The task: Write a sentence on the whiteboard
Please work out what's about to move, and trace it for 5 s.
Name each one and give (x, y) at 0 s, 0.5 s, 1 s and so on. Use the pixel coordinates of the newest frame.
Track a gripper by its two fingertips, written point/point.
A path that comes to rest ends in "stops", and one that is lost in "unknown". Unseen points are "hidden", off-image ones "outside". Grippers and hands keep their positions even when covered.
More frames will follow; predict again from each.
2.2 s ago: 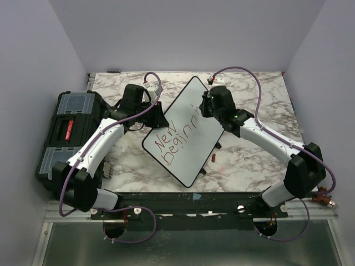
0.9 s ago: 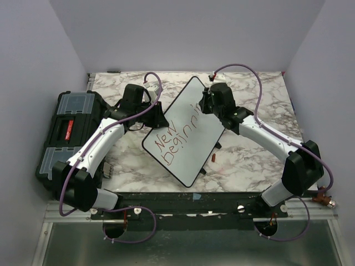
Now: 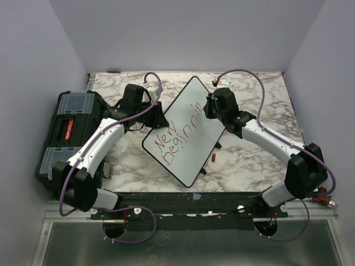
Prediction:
red marker with white barrel: (214, 109) (215, 106) (217, 101) (215, 99) (214, 99) (215, 102) (215, 101) (214, 99) (214, 97) (216, 101) (219, 106)
robot's right gripper: (204, 108)/(206, 108) (207, 107)/(209, 107) (209, 99)/(211, 99) (207, 97)/(208, 97) (204, 97)/(205, 97) (206, 103)/(207, 103) (207, 101)/(208, 101) (205, 97)/(207, 97) (205, 97)/(207, 97) (207, 102)/(209, 102) (210, 107)/(212, 107)

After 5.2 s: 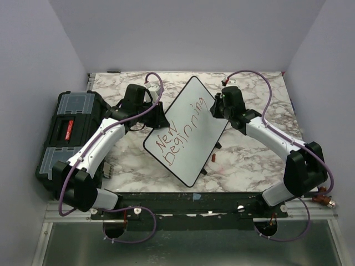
red marker with white barrel: (220, 109) (219, 110) (219, 102) (219, 96) (221, 93) (219, 93) (218, 93) (218, 94) (218, 97) (220, 98) (222, 100)
robot's right gripper: (211, 110)/(212, 110) (209, 110)/(211, 110) (212, 99)/(214, 99) (212, 95)/(213, 95) (214, 93)/(216, 94) (212, 93)/(213, 93) (209, 93)/(211, 93) (208, 96)/(210, 96) (209, 97)/(211, 97) (212, 97)/(213, 97) (213, 102)/(215, 102)

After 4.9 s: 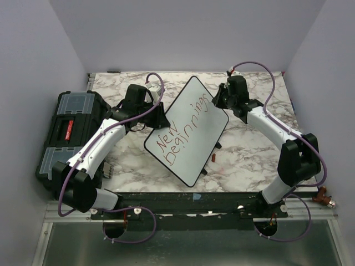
red marker with white barrel: (221, 100) (222, 102) (224, 102) (219, 118) (215, 135) (210, 151) (211, 153) (209, 156) (205, 159) (202, 159) (199, 158)
robot's right gripper: (213, 101)/(214, 101) (214, 103)/(215, 104) (216, 102)/(217, 102) (213, 121)/(214, 122) (196, 148)/(198, 148) (202, 150)/(203, 150) (204, 152)/(206, 152) (199, 155)/(200, 154) (196, 157)/(197, 156) (193, 156)/(194, 155) (190, 156)/(192, 155)

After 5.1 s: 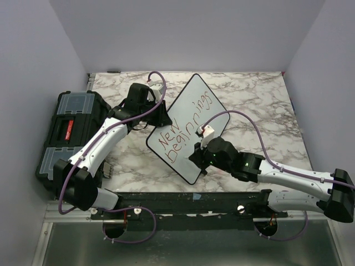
red marker with white barrel: (199, 158) (197, 158) (199, 156) (202, 155) (196, 154) (196, 154) (200, 158) (203, 161) (205, 157) (208, 148) (206, 147)
robot's right gripper: (190, 157)/(191, 156) (188, 157)/(189, 156) (191, 153)/(193, 152) (193, 151)/(195, 151) (187, 151)/(189, 150) (187, 151)/(188, 150) (189, 155)/(191, 154) (195, 161)/(196, 160) (196, 155)/(198, 154) (201, 141)/(202, 141) (197, 144)/(199, 144)

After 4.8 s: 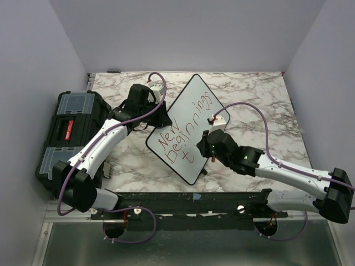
red marker with white barrel: (206, 147) (204, 148) (204, 149) (205, 152) (207, 153) (206, 149) (205, 148) (205, 147) (203, 147) (207, 143) (211, 138)
robot's right gripper: (198, 144)/(200, 143) (196, 146)/(197, 145) (194, 148)/(196, 147) (195, 151)/(197, 151) (198, 152)/(200, 151) (199, 148)/(200, 147) (196, 145)/(198, 145) (196, 146)/(197, 145) (193, 146)/(195, 146) (198, 142)/(199, 141) (205, 134)/(207, 134)

